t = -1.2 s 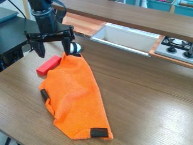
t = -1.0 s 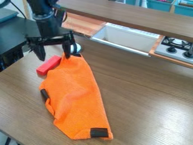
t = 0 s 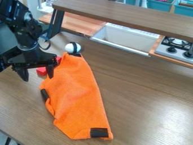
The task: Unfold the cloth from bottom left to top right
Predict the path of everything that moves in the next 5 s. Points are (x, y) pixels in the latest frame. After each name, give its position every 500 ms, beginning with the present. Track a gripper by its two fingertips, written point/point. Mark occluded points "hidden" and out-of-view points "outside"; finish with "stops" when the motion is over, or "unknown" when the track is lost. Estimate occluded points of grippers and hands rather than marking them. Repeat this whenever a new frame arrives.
orange cloth: (77, 97) (77, 97) (77, 97) (76, 98) (76, 98) (76, 98) (77, 98) (80, 98) (85, 96) (90, 95) (95, 96)
black robot gripper: (26, 81)/(51, 78) (24, 89)/(49, 85) (25, 96)/(49, 92) (33, 100)/(50, 97) (41, 98)/(49, 96) (49, 88)/(53, 88) (71, 81)/(74, 81) (94, 79)/(97, 79) (114, 79)/(116, 79) (128, 77)/(130, 77) (136, 76)/(139, 76)

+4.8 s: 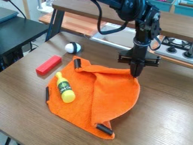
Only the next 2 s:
orange cloth: (93, 96) (97, 97) (100, 97) (104, 98) (105, 99)
black robot gripper: (134, 77)/(137, 77) (140, 74)/(143, 74) (146, 73)/(148, 73) (147, 73)/(153, 73) (136, 72)/(157, 72)

